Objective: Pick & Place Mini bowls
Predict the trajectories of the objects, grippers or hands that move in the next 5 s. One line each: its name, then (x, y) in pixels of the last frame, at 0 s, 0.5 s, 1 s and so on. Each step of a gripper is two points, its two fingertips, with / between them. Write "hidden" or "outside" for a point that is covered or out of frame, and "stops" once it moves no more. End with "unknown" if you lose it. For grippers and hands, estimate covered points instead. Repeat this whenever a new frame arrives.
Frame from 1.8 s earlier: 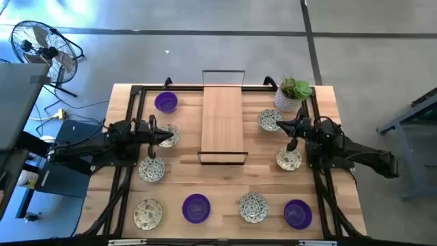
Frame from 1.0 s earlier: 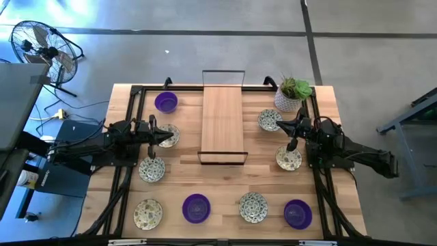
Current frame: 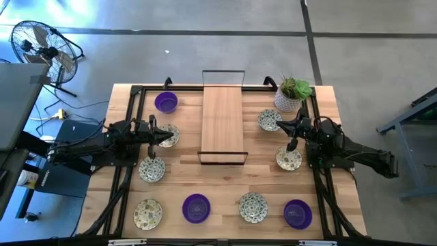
robot's right gripper: (277, 122)/(277, 122) (279, 119)/(279, 119) (287, 120)/(287, 120) (282, 120)/(282, 120) (270, 121)/(272, 117) (265, 122)/(267, 116) (263, 126)/(266, 121) (264, 125)/(267, 118) (266, 133)/(269, 124) (269, 132)/(271, 126) (268, 128)/(268, 127)

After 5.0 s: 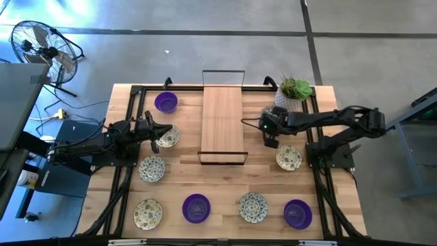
blue patterned mini bowl: (272, 116) (261, 100) (232, 92) (223, 92) stops
robot's right gripper: (268, 128)/(268, 127) (254, 114)/(254, 113) (230, 105)/(230, 104) (226, 107)/(226, 106) (225, 105)/(225, 104) (225, 105)/(225, 104) (225, 105)/(224, 102) (224, 104)/(224, 100) (224, 103)/(224, 95) (230, 112)/(230, 112) (243, 108)/(243, 108)

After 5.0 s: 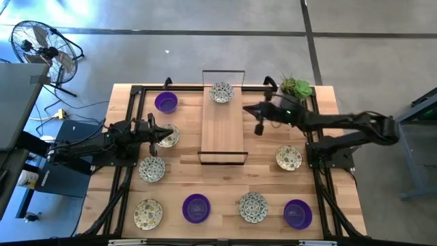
purple mini bowl: (166, 103) (166, 103) (166, 103) (166, 103) (166, 103) (166, 103) (166, 103) (166, 103) (166, 103) (165, 98) (180, 97)
robot's left gripper: (173, 131)/(173, 131) (173, 130)/(173, 130) (173, 127)/(173, 127) (176, 124)/(176, 124) (173, 120)/(173, 120) (168, 114)/(168, 114) (172, 107)/(175, 111) (168, 106)/(171, 110) (168, 108)/(171, 113) (168, 109)/(168, 110) (188, 102)/(188, 102)
robot's right gripper: (243, 108)/(243, 108) (257, 113)/(257, 113) (258, 116)/(258, 116) stops

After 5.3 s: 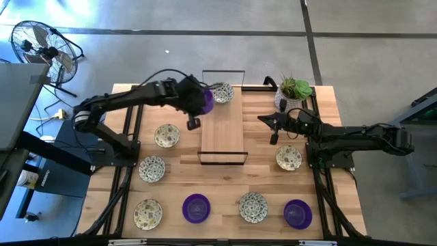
purple mini bowl: (201, 102) (218, 110) (221, 116) stops
robot's left gripper: (205, 112)/(205, 112) (221, 121)/(221, 121) (222, 125)/(222, 125) (222, 125)/(222, 125) (222, 126)/(222, 126) (221, 127)/(221, 128) (223, 123)/(223, 127) (221, 112)/(221, 113) (218, 114)/(218, 114) (205, 126)/(205, 126) (189, 158)/(189, 158)

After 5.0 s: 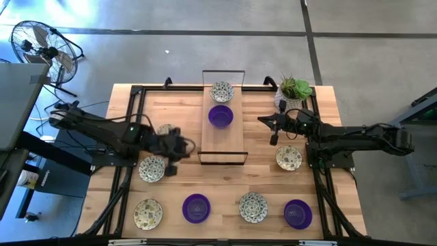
cream floral mini bowl: (148, 215) (148, 215) (148, 215) (148, 215) (148, 214) (150, 211) (157, 199) (164, 186) (172, 171) (183, 148) (194, 130)
robot's left gripper: (189, 158)/(189, 158) (171, 191)/(171, 191) (158, 196)/(158, 203) (155, 196)/(155, 204) (155, 197)/(155, 204) (158, 200)/(158, 202) (162, 197)/(162, 197) (166, 180)/(166, 180) (171, 156)/(171, 156) (173, 130)/(173, 130) (189, 121)/(189, 121)

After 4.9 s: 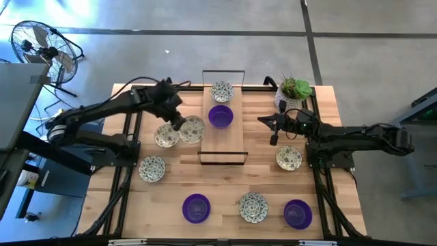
cream floral mini bowl: (191, 129) (206, 133) (214, 137) (218, 141) stops
robot's left gripper: (186, 121)/(186, 121) (201, 118)/(201, 119) (209, 127)/(209, 127) (213, 136)/(213, 136) (212, 132)/(212, 132) (214, 134)/(214, 134) (212, 135)/(213, 136) (210, 136)/(213, 138) (210, 125)/(213, 129) (207, 120)/(207, 120) (205, 117)/(205, 117)

